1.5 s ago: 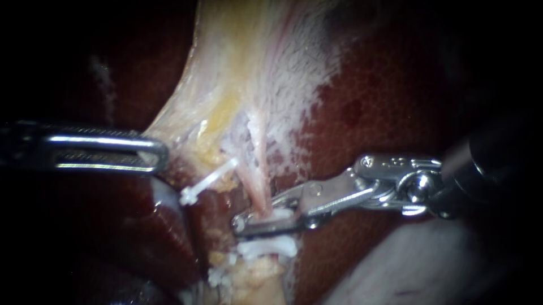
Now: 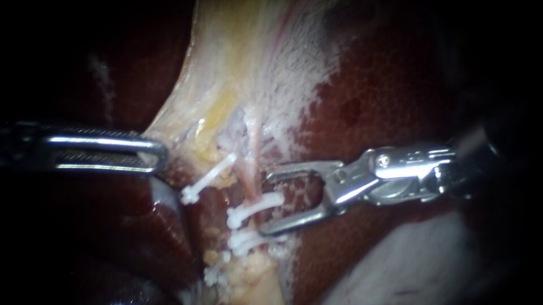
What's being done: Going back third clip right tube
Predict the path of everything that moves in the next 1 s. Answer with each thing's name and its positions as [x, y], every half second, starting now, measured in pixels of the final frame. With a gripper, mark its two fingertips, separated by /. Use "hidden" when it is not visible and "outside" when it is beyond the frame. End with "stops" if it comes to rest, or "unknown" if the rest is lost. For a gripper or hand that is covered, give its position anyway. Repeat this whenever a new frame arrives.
left gripper: [166, 153]/[165, 162] [167, 151]/[165, 160] [181, 153]/[179, 163]
right gripper: [266, 176]/[261, 231] [314, 157]/[319, 218] [330, 147]/[333, 208]

